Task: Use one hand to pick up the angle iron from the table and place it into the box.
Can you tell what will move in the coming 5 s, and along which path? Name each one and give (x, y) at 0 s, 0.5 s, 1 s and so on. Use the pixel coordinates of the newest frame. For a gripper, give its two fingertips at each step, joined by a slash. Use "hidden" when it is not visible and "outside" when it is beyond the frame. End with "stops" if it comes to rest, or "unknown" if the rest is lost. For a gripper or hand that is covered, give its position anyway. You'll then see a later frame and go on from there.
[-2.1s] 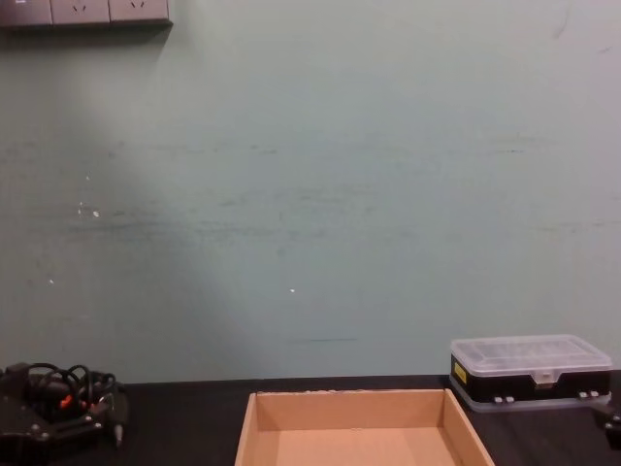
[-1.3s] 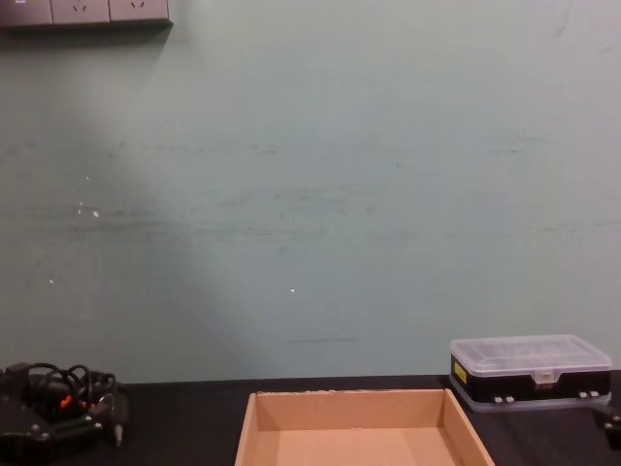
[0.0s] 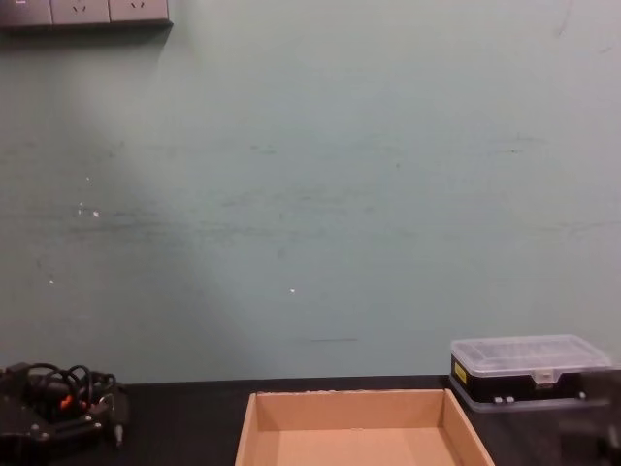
silver metal angle bracket: hidden hidden hidden hidden hidden hidden hidden hidden (411, 437) (390, 370) (384, 383)
robot's right gripper: (562, 425)/(590, 374) outside outside outside outside outside outside outside outside (366, 347)/(390, 330) (358, 377)/(383, 364)

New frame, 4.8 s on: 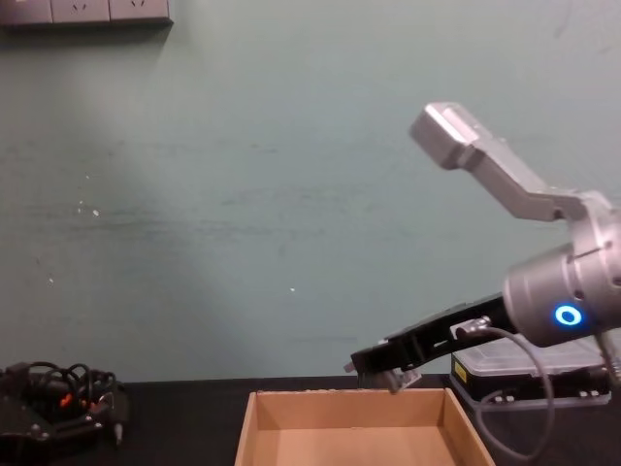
silver metal angle bracket: (385, 368) (383, 405) (389, 426) (389, 449) (389, 462) stops
robot's right gripper: (361, 365)/(385, 351) (357, 403)/(383, 390) (363, 425)/(389, 412) (353, 429)/(397, 406) (346, 431)/(404, 401) (343, 388)/(400, 364) (300, 430)/(343, 378) outside outside outside outside

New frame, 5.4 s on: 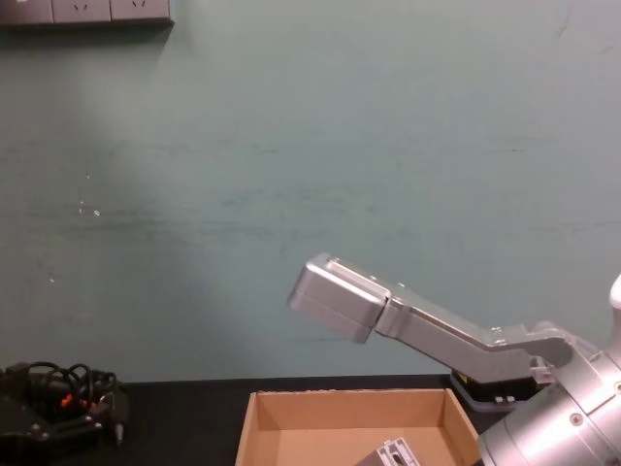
silver metal angle bracket: hidden hidden hidden hidden (289, 356) (340, 338) (358, 357) (359, 382) (356, 409) (351, 443) (350, 444)
robot's right gripper: outside outside outside outside (267, 385)/(272, 380) (333, 317)/(339, 314) (345, 347)/(350, 345) (342, 381)/(348, 378) (341, 392)/(346, 389) (327, 398)/(354, 384) (313, 392)/(365, 366)

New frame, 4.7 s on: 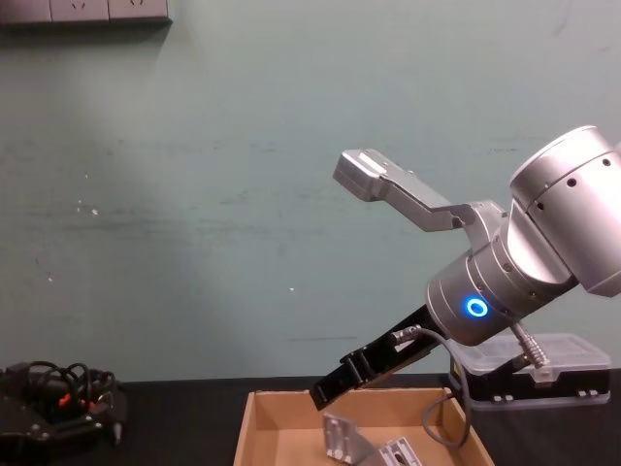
robot's right gripper: (320, 401)/(360, 380) (301, 358)/(357, 333) (244, 374)/(297, 334) outside/(205, 461) outside outside outside outside outside outside outside

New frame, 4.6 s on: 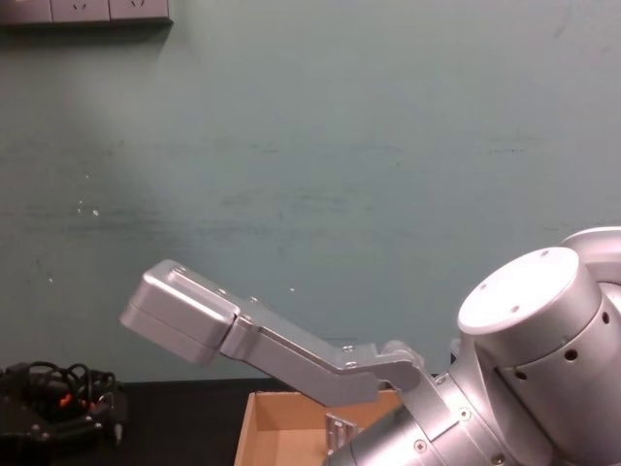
silver metal angle bracket: hidden hidden hidden hidden (217, 411) (309, 400) (331, 437) (332, 456) (335, 461) stops
robot's right gripper: outside outside outside outside (210, 355)/(215, 351) (327, 361)/(331, 358) (333, 408)/(336, 404) (328, 422)/(332, 417) (317, 430)/(336, 410) (298, 413)/(339, 375) (324, 342)/(364, 302)

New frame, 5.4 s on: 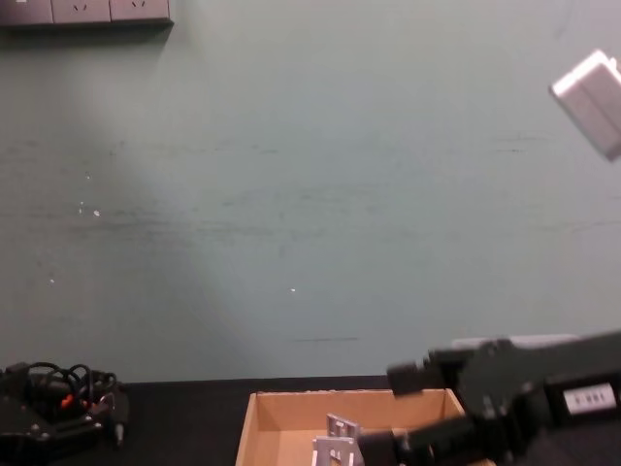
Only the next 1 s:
robot's right gripper: (367, 450)/(393, 382) outside outside

